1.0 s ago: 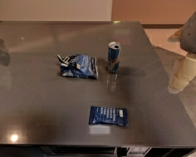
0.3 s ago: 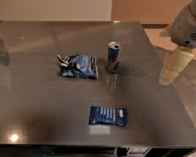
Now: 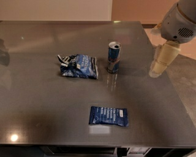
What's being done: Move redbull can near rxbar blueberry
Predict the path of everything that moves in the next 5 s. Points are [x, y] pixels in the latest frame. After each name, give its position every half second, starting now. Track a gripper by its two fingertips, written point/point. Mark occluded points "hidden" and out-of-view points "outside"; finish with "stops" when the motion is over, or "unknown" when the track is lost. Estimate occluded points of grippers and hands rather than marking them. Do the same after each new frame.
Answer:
blue and silver Red Bull can: [114, 58] [114, 58] [114, 58] [114, 58] [114, 58] [114, 56] [113, 57] [113, 62] [113, 71] [115, 80] [116, 86]
robot gripper: [153, 75]/[152, 32] [139, 67]/[142, 30] [129, 63]/[133, 32] [121, 62]/[125, 36] [113, 61]/[117, 40] [112, 58]/[115, 46] [111, 58]/[113, 48] [112, 62]/[112, 52] [113, 72]/[111, 59] [115, 82]/[112, 68] [117, 88]/[114, 73]

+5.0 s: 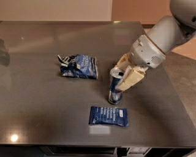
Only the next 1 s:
robot gripper: [117, 88]/[114, 73] [118, 91]/[113, 71] [123, 98]/[111, 64]

